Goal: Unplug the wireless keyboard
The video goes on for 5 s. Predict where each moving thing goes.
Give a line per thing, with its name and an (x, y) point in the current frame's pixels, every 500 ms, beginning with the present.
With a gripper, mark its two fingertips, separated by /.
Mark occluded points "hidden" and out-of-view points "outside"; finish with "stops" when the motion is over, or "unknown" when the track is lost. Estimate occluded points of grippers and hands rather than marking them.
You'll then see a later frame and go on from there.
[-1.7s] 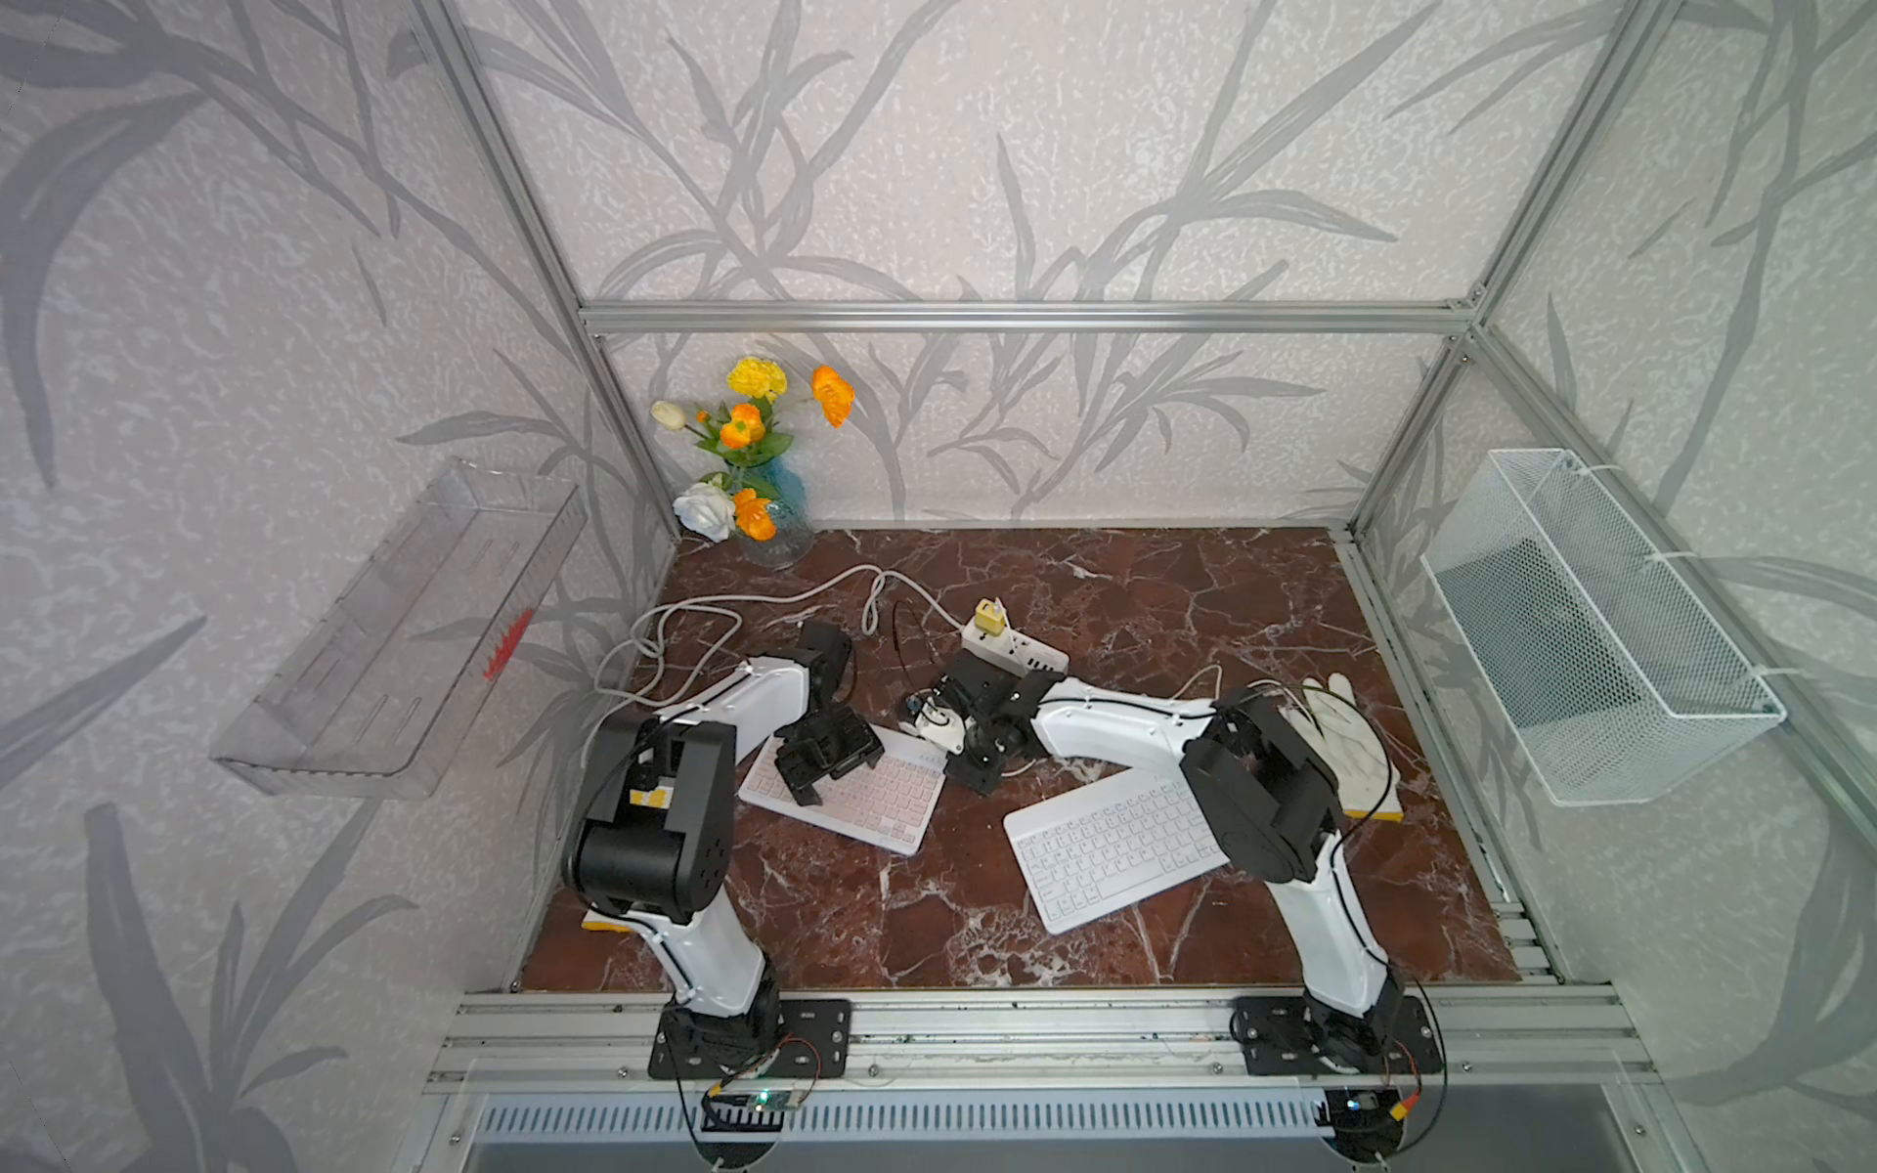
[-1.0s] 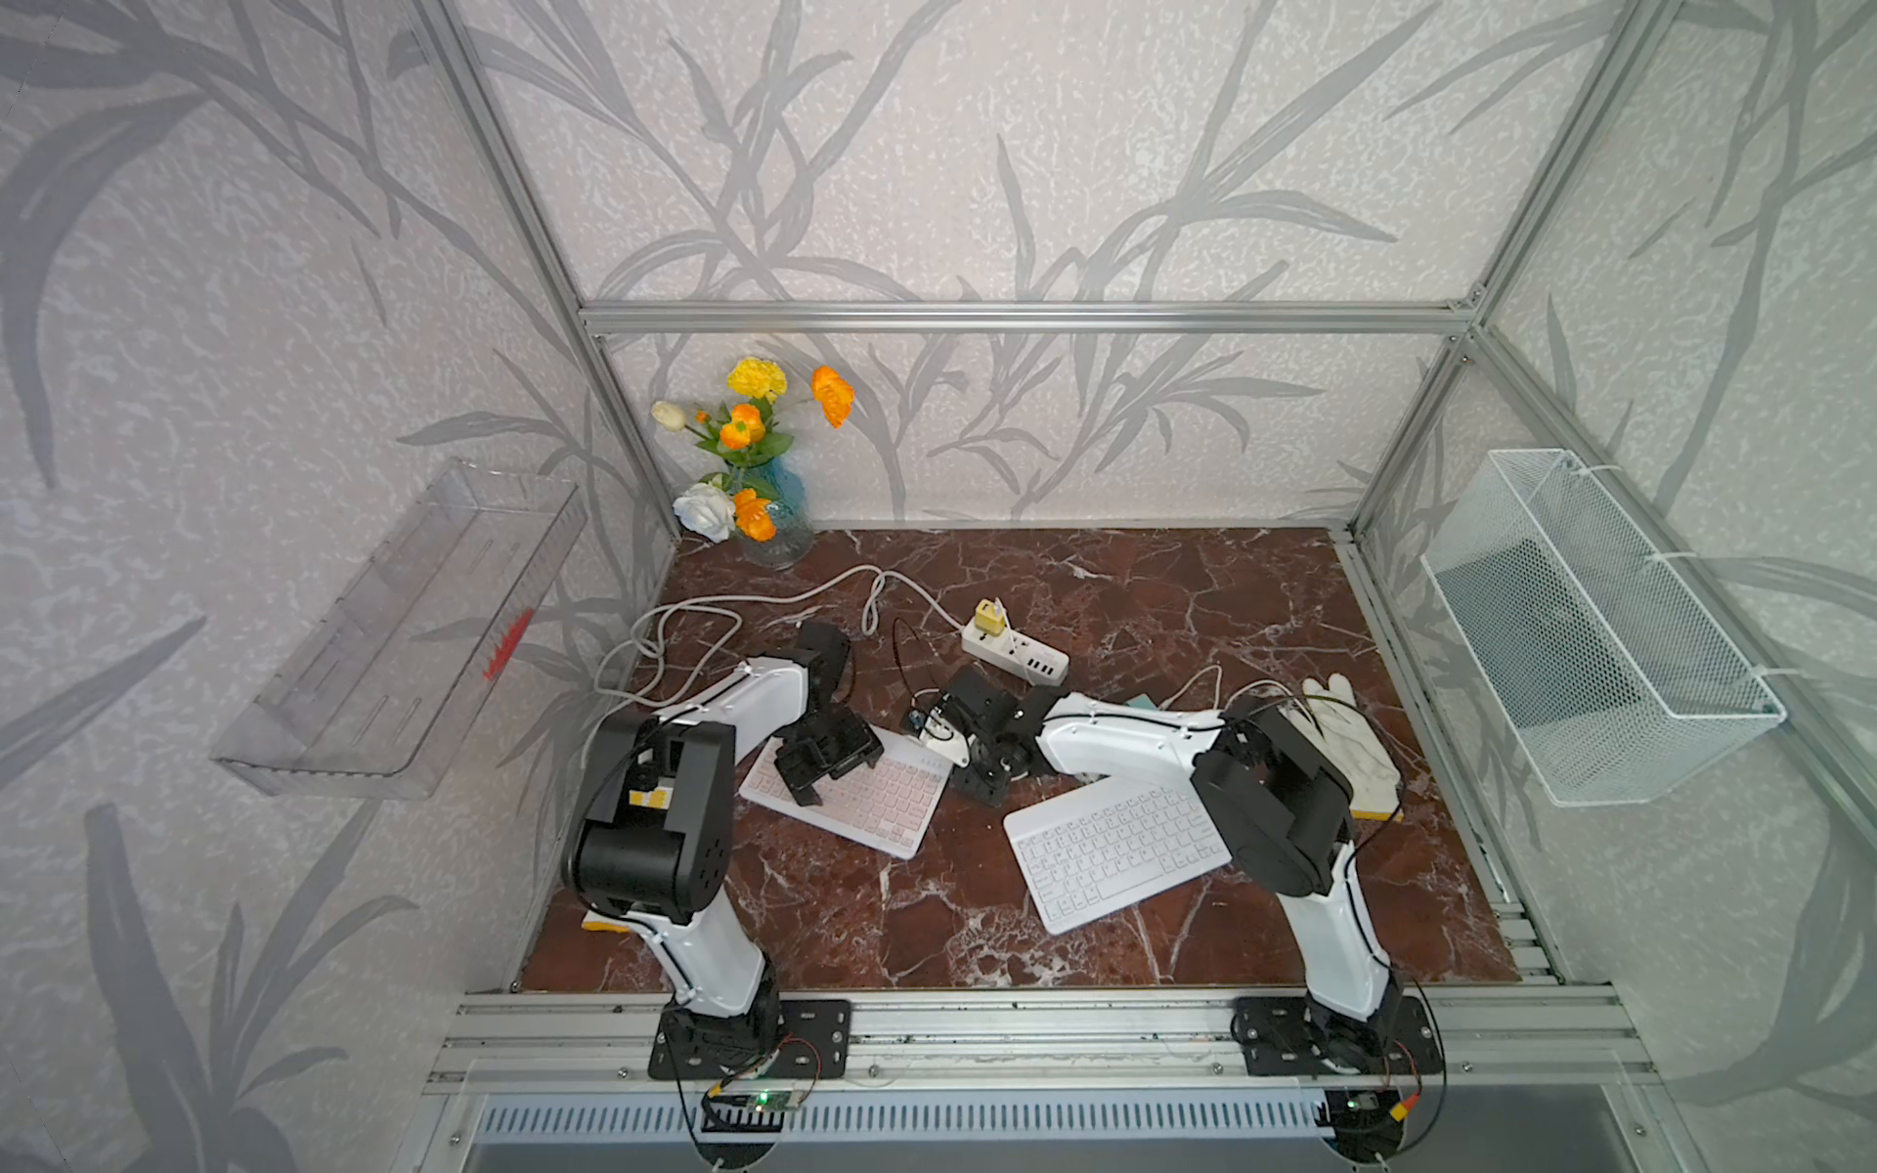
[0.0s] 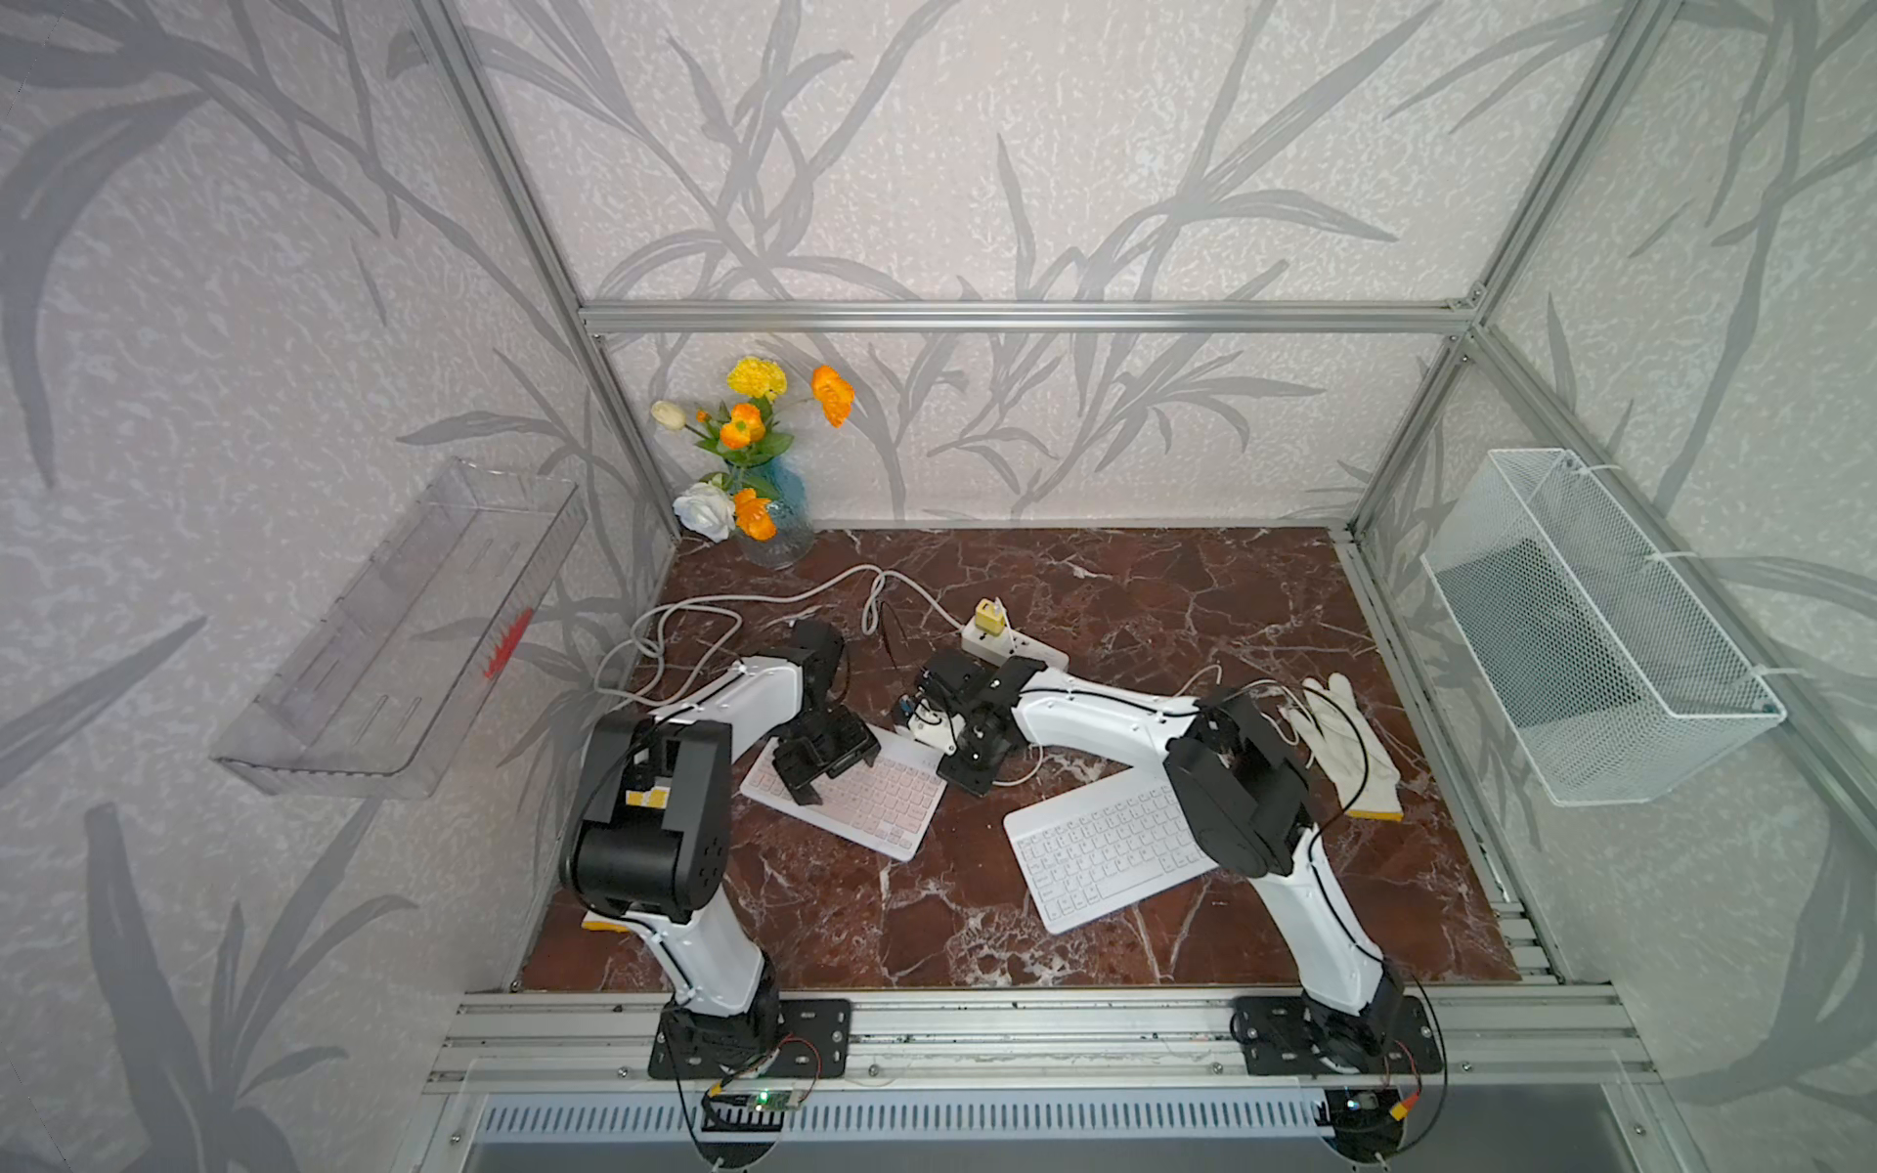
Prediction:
robot's left gripper: (824, 807)/(870, 775) (825, 806)/(870, 774) (825, 806)/(869, 774) (825, 806)/(869, 774) (825, 806)/(869, 773) (825, 806)/(869, 774) (825, 805)/(870, 772) (847, 769)/(889, 734) (862, 694)/(904, 661) (939, 632)/(975, 612) (947, 634)/(979, 614)
robot's right gripper: (961, 795)/(971, 777) (966, 783)/(970, 777) (964, 781)/(967, 776) (968, 792)/(972, 786) (967, 795)/(971, 790) (980, 789)/(982, 785) (1015, 779)/(1024, 760) (1046, 791)/(1065, 770) (1032, 672)/(1056, 655) (1018, 633)/(1041, 621) (1014, 629)/(1041, 619)

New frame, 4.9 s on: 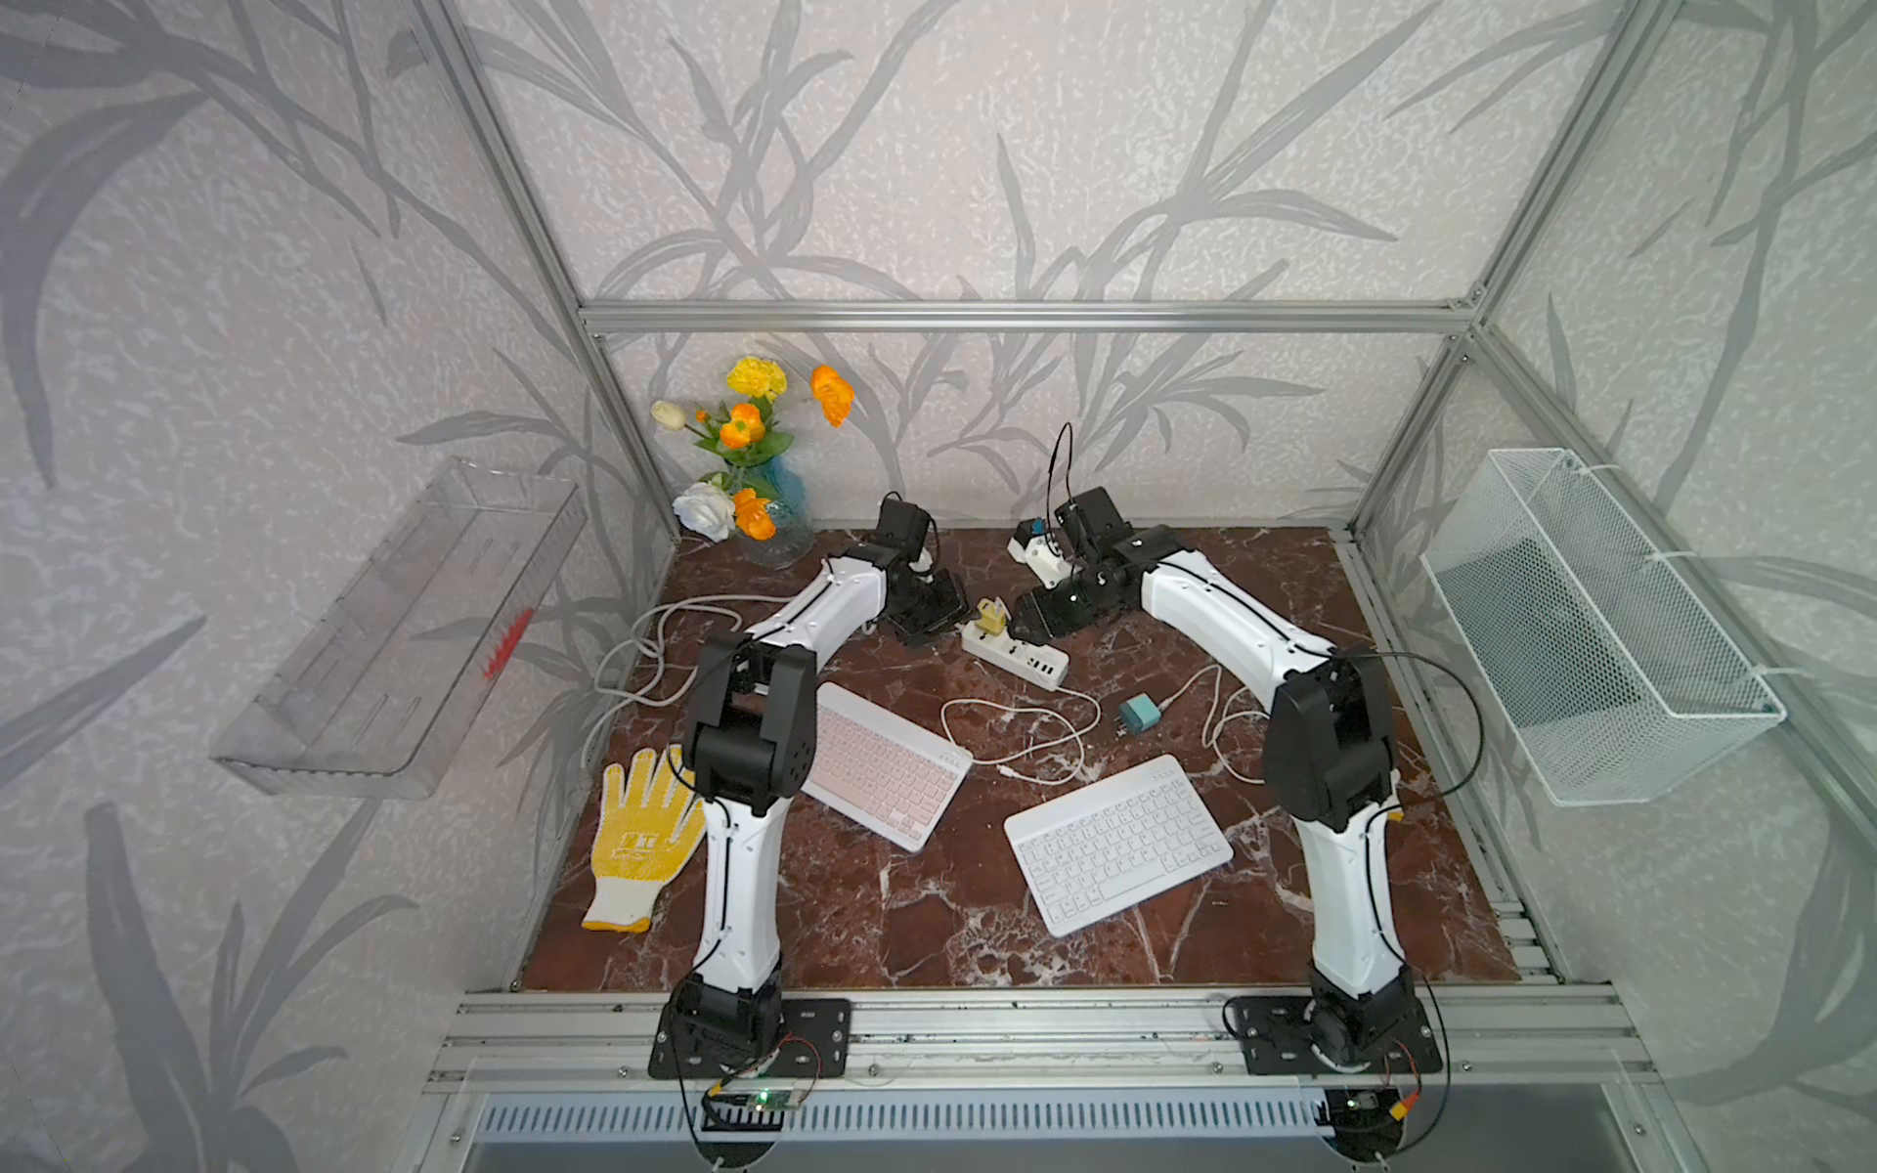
yellow charger: (991, 616) (991, 616) (988, 619) (985, 619) (988, 616) (988, 616) (988, 616) (986, 616) (1028, 602) (1008, 619) (967, 660)
robot's left gripper: (947, 635)/(979, 615) (948, 632)/(978, 613) (948, 646)/(976, 628) (947, 655)/(975, 637) (950, 651)/(976, 632) (949, 654)/(974, 637) (951, 653)/(975, 636) (954, 654)/(978, 638) (959, 660)/(991, 638) (951, 637)/(990, 607) (888, 673)/(926, 637)
robot's right gripper: (1011, 631)/(1039, 621) (1027, 621)/(1053, 613) (999, 651)/(1027, 634) (981, 628)/(1008, 609) (978, 628)/(990, 621) (974, 632)/(987, 620) (976, 630)/(988, 618) (980, 636)/(992, 624) (1021, 613)/(1032, 608) (996, 642)/(1005, 637) (941, 693)/(949, 688)

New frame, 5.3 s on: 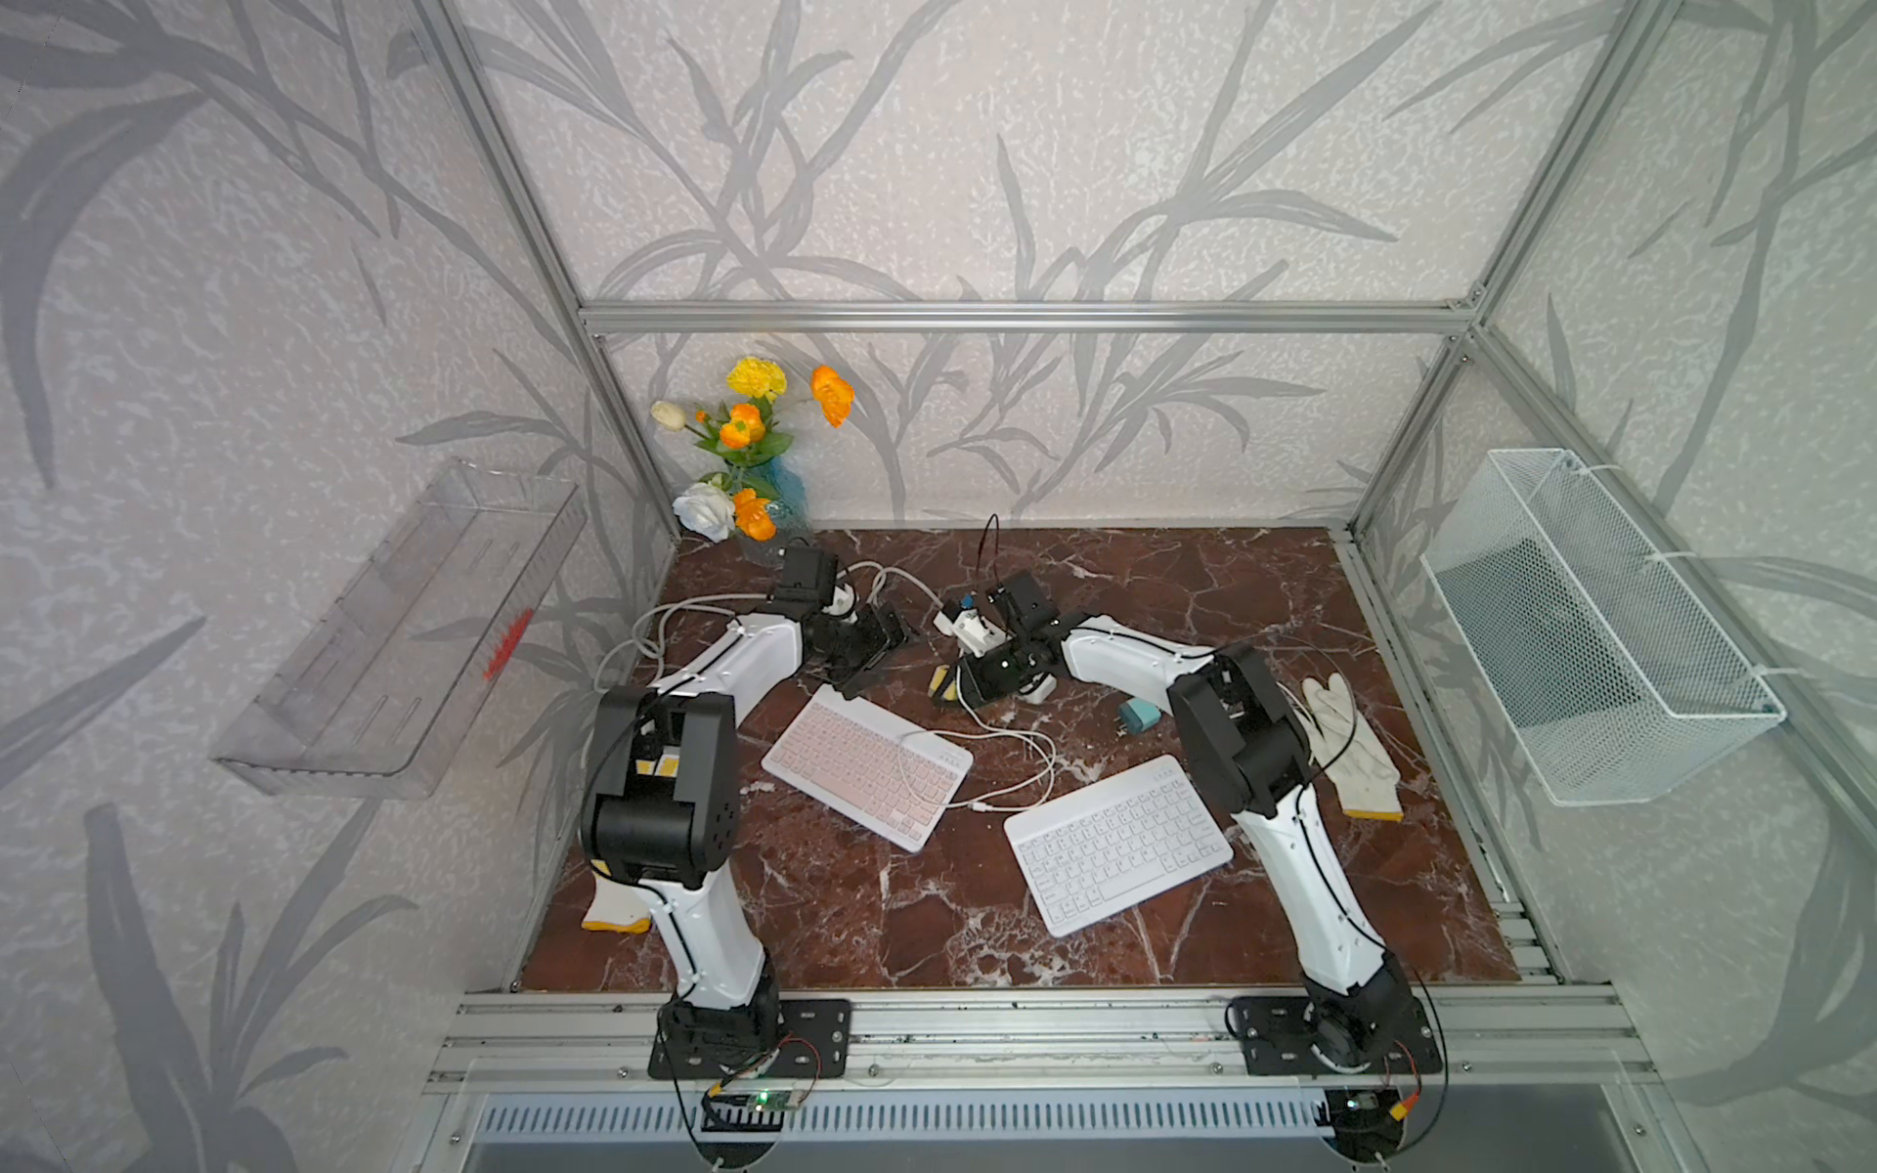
white charging cable: (988, 751) (989, 752) (994, 760) (1000, 760) (1003, 760) (1003, 760) (998, 763) (991, 767) (988, 768) (985, 777) (980, 793)
robot's left gripper: (885, 675)/(923, 639) (884, 674)/(920, 638) (891, 695)/(930, 664) (889, 693)/(926, 664) (910, 683)/(945, 659) (938, 699)/(976, 683) (933, 707)/(968, 693) (915, 712)/(951, 692) (910, 710)/(944, 684) (904, 714)/(937, 687) (897, 714)/(929, 684)
robot's right gripper: (934, 700)/(945, 697) (943, 702)/(969, 689) (993, 730)/(1016, 701) (1047, 722)/(1063, 683) (1097, 710)/(1128, 679) (1021, 652)/(1052, 638) (973, 670)/(999, 665) (982, 737)/(1009, 731) (961, 688)/(986, 677) (950, 694)/(975, 685) (962, 735)/(987, 725)

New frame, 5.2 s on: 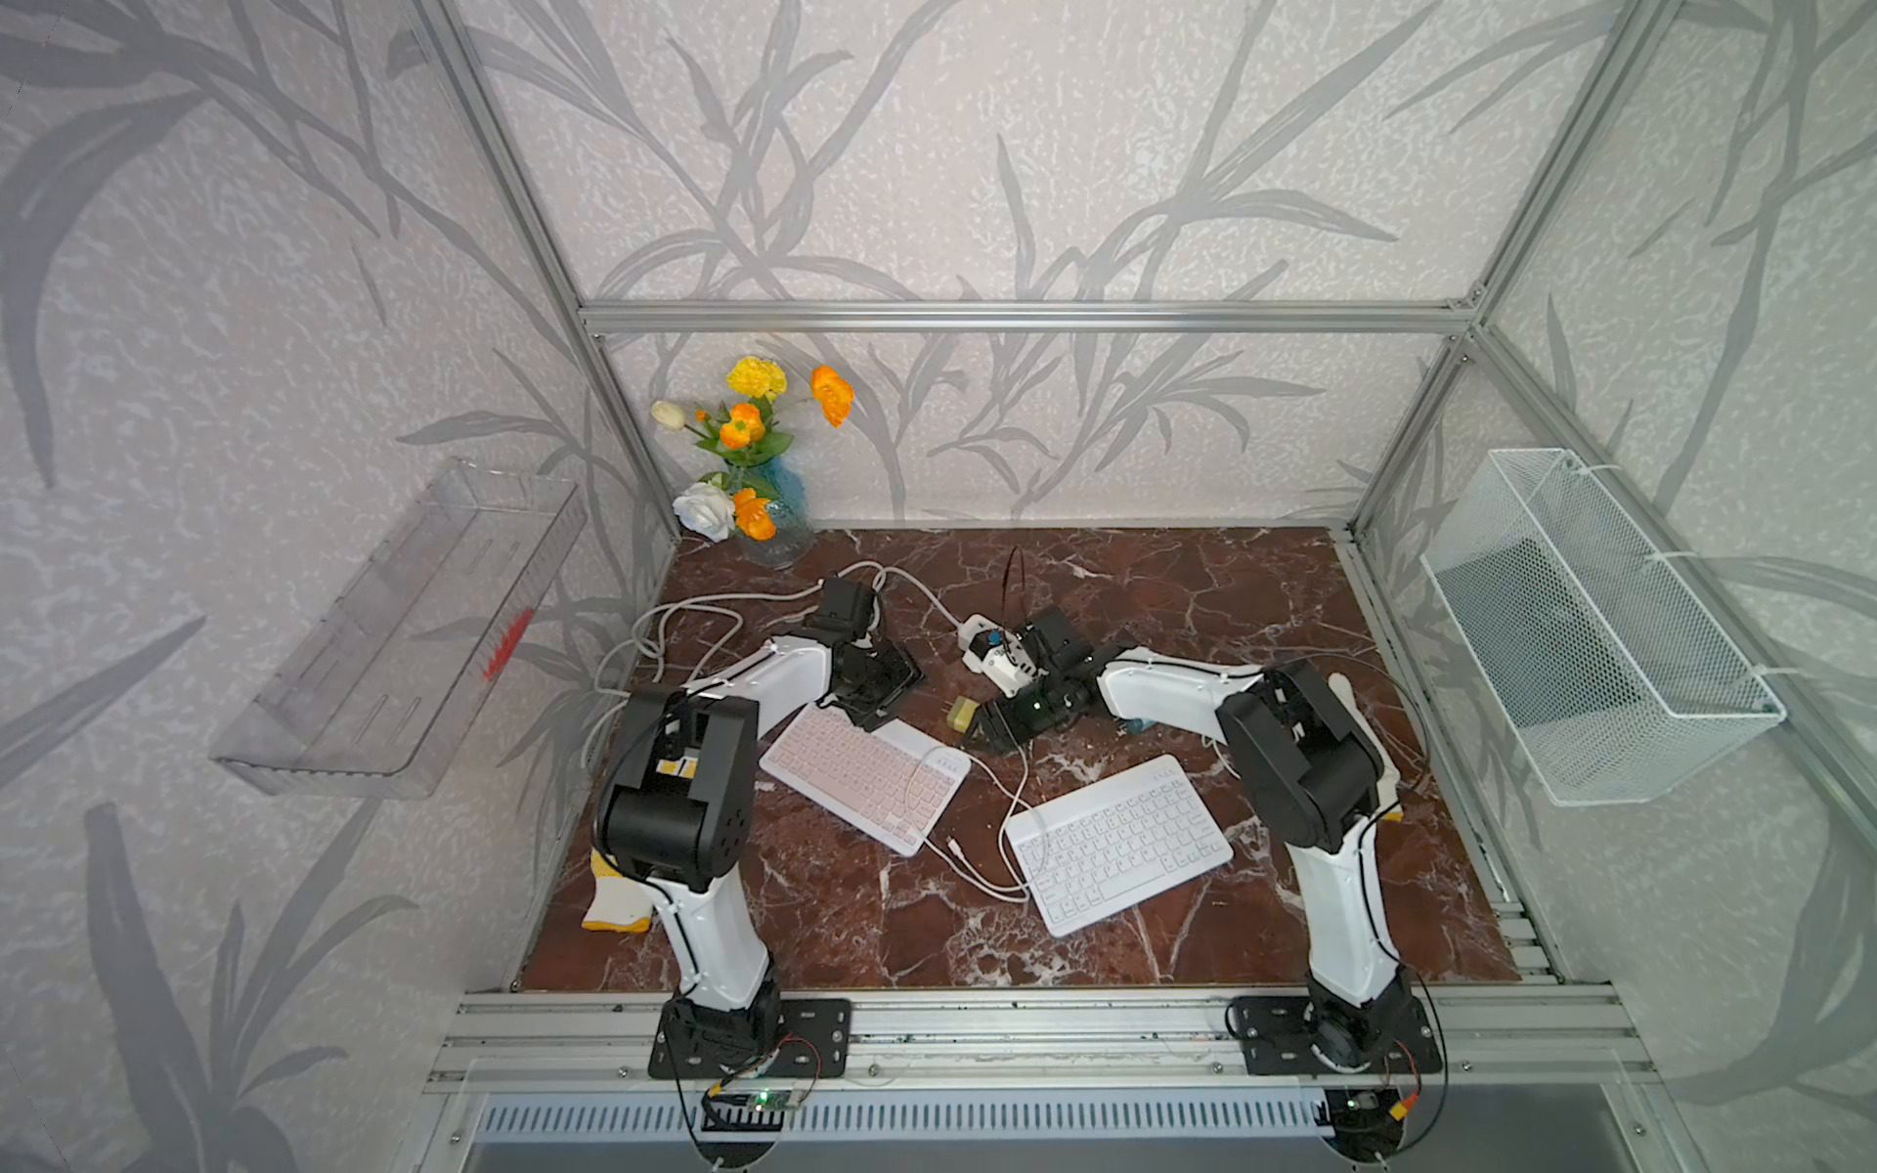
yellow charger: (965, 716) (967, 715) (965, 713) (965, 713) (965, 713) (965, 713) (962, 707) (965, 685) stops
robot's left gripper: (898, 712)/(930, 682) (902, 710)/(933, 680) (903, 709)/(934, 679) (903, 713)/(934, 684) (904, 713)/(935, 683) (905, 713)/(935, 683) (905, 717)/(940, 681) (934, 695)/(959, 652) (963, 659)/(980, 620) (963, 669)/(977, 647) (965, 665)/(972, 653)
robot's right gripper: (966, 741)/(992, 728) (980, 735)/(992, 721) (982, 742)/(993, 727) (980, 744)/(993, 725) (979, 723)/(992, 701) (983, 736)/(991, 721) (980, 729)/(983, 725) (983, 701)/(987, 698) (977, 685)/(980, 682) stops

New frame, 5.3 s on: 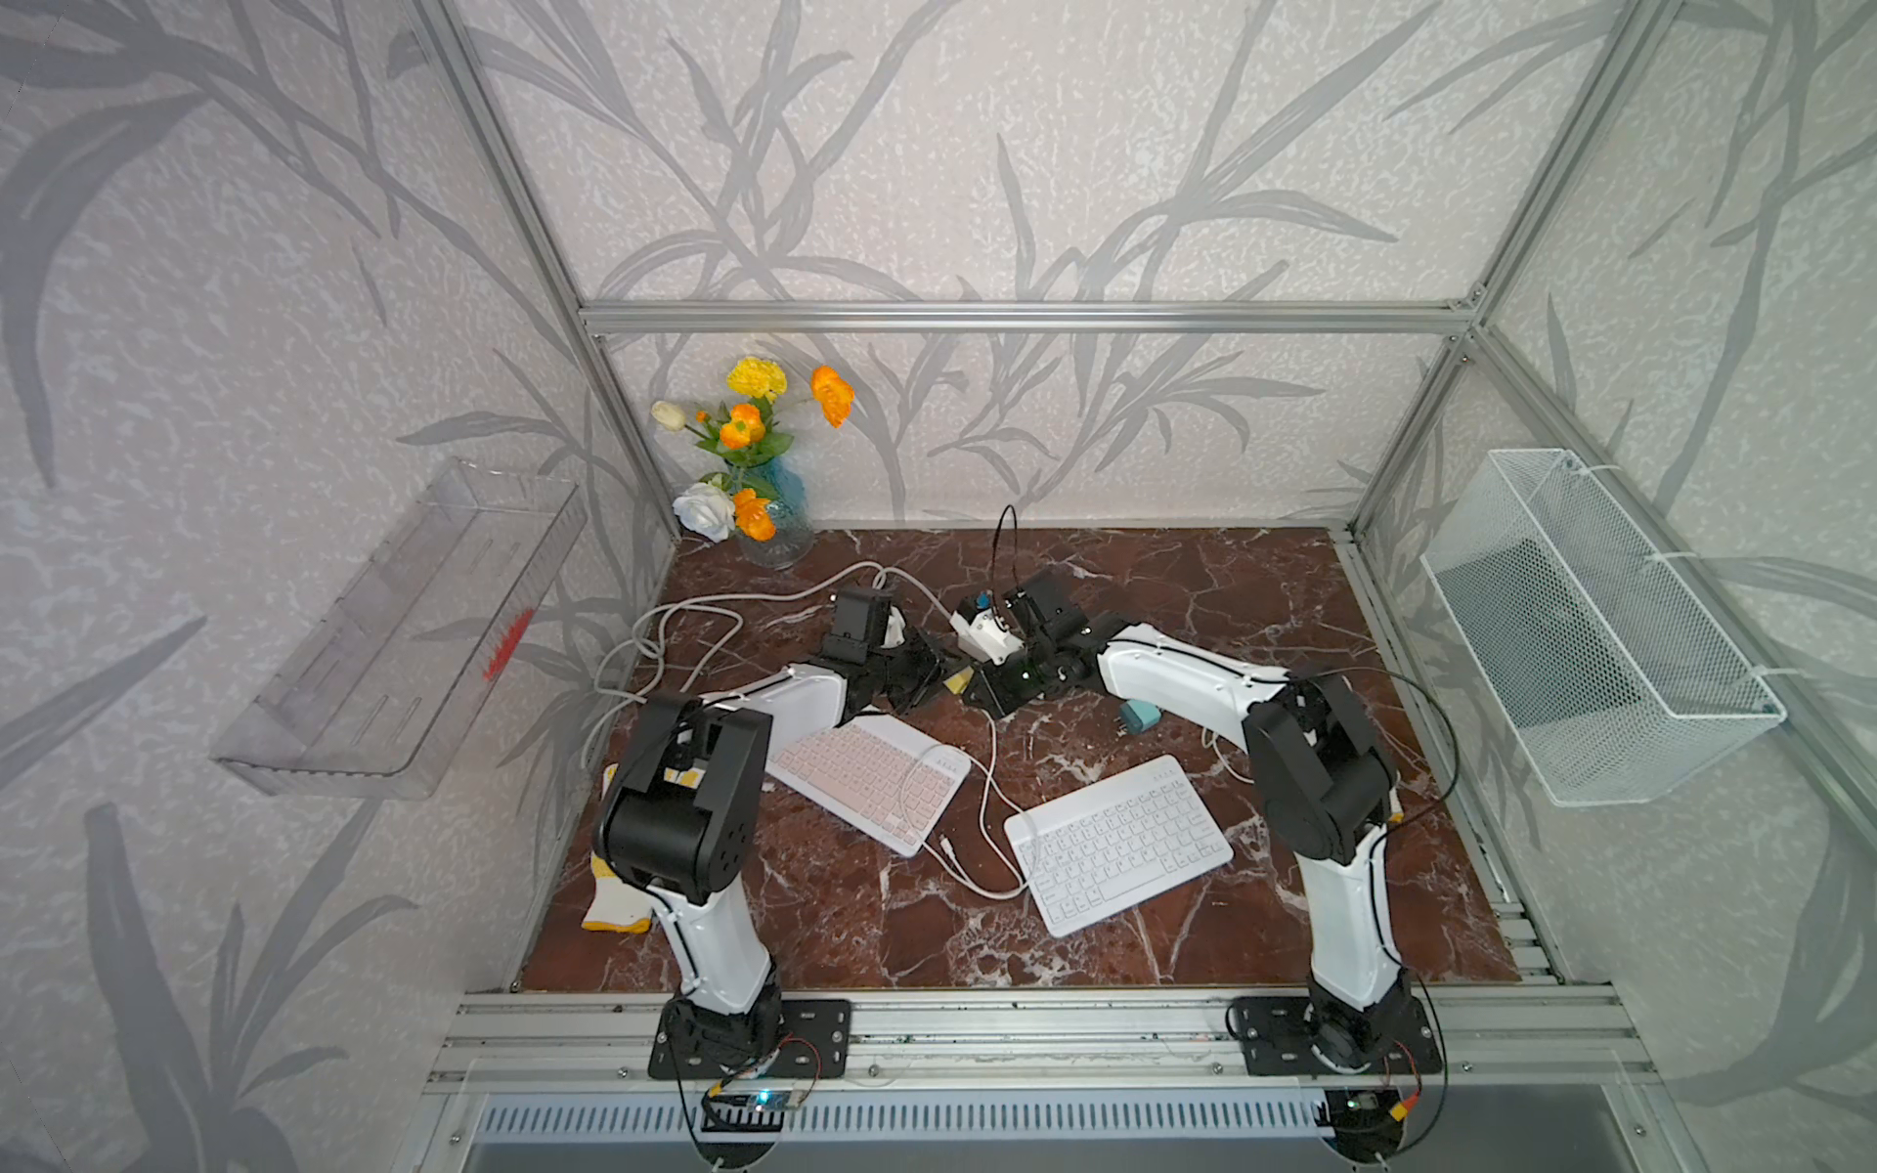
yellow charger: (959, 677) (957, 677) (956, 677) (954, 674) (941, 659) (926, 657) (935, 675) stops
robot's left gripper: (960, 674)/(968, 662) (963, 664)/(970, 653) (946, 674)/(954, 663) (948, 666)/(956, 655) (919, 638)/(927, 627) (919, 645)/(927, 634) (933, 673)/(942, 663) (941, 682)/(953, 666) (922, 690)/(954, 655) (888, 710)/(929, 671) (880, 701)/(923, 664)
robot's right gripper: (963, 701)/(967, 698) (974, 693)/(977, 692) (960, 702)/(963, 701) (966, 700)/(969, 698) (998, 721)/(1002, 720) (1005, 741)/(1009, 739) (1007, 738)/(1011, 736) (1000, 739)/(1004, 737) (998, 741)/(1004, 738) (994, 747)/(1016, 736) (1056, 711)/(1088, 703)

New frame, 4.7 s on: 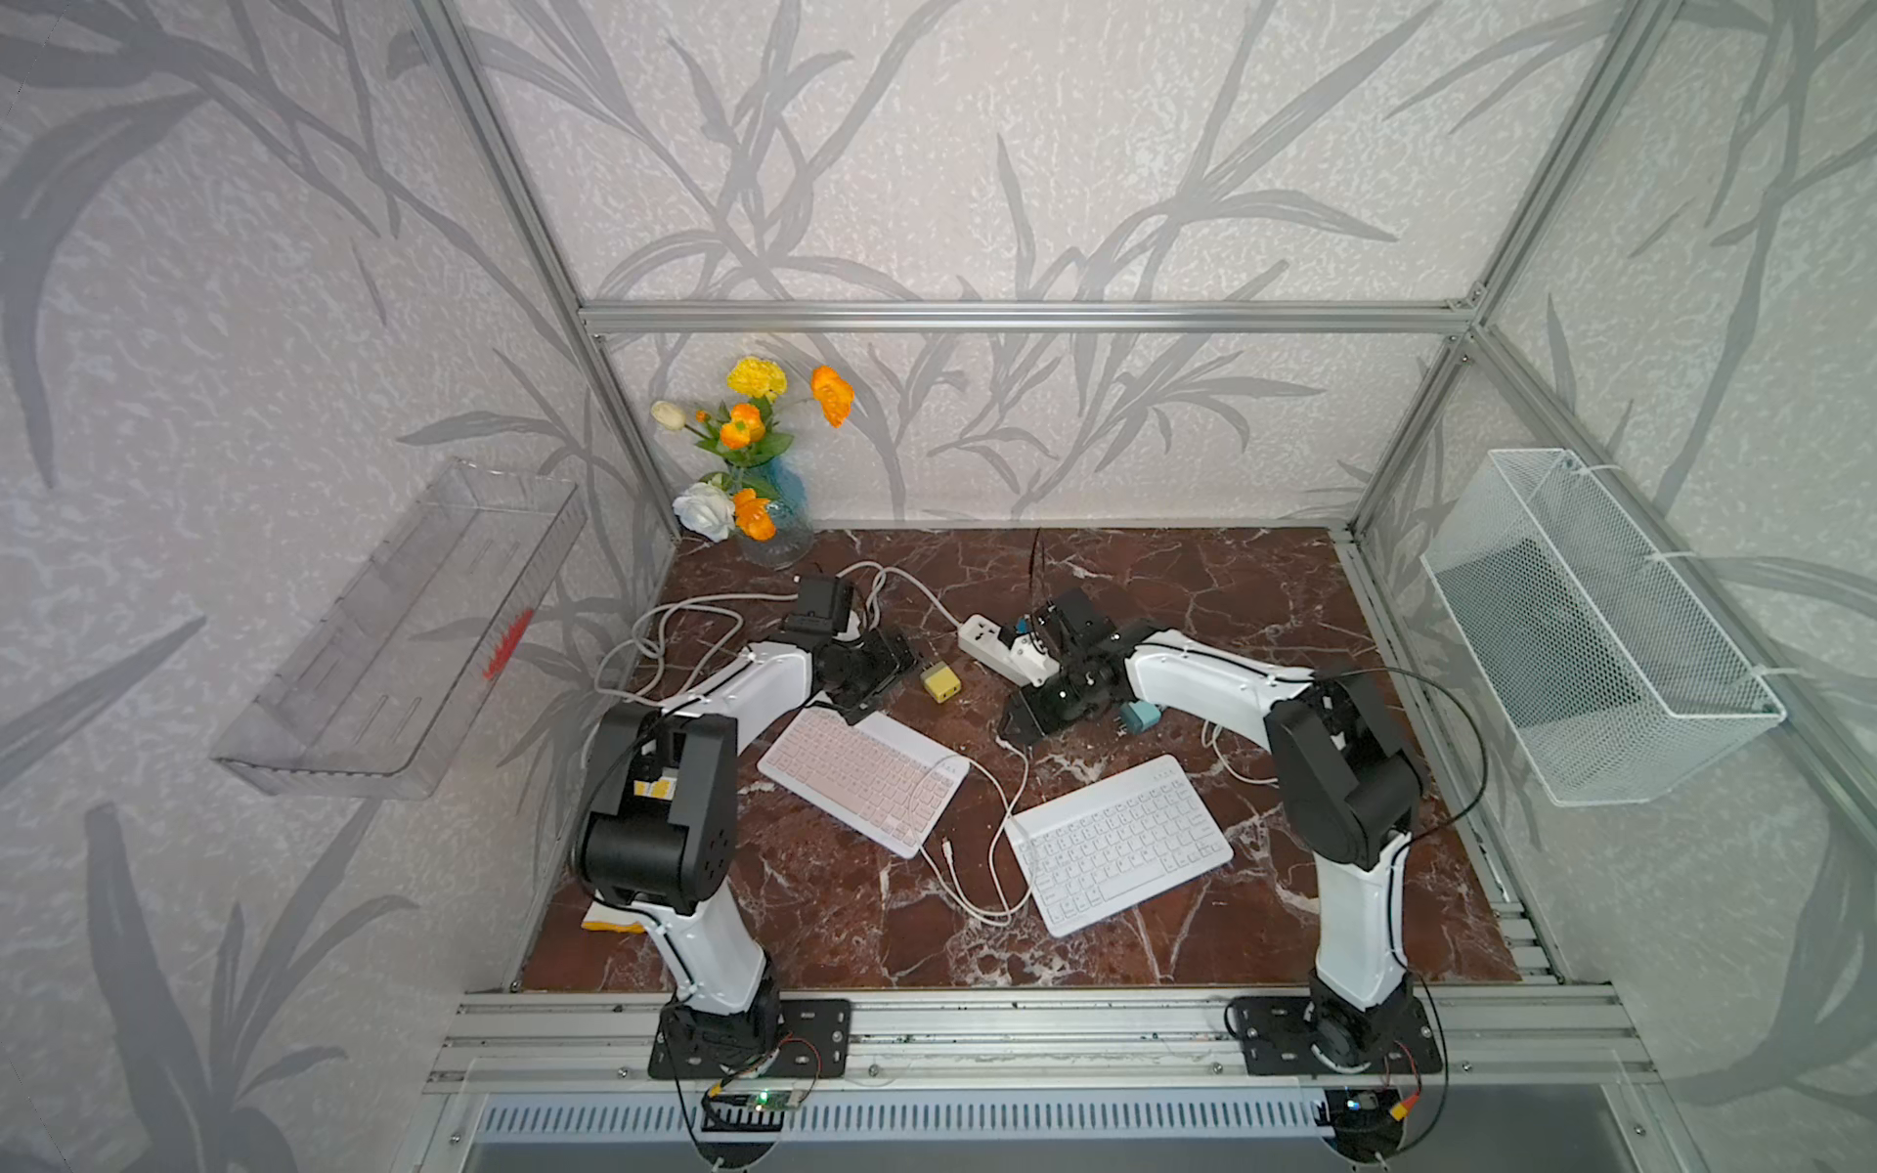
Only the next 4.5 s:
robot's left gripper: (884, 699)/(925, 662) (880, 708)/(922, 670) (880, 711)/(922, 673) (876, 713)/(918, 675) (864, 711)/(906, 672) (799, 672)/(865, 649) (715, 707)/(787, 689) (728, 710)/(799, 695) stops
robot's right gripper: (1001, 733)/(1028, 721) (1097, 721)/(1133, 715) (1102, 705)/(1137, 701) (1091, 696)/(1129, 693) (1120, 706)/(1160, 706) (1142, 648)/(1206, 638) (1236, 676)/(1315, 678) (1253, 685)/(1331, 694) (1219, 686)/(1292, 685) (1215, 684)/(1286, 682)

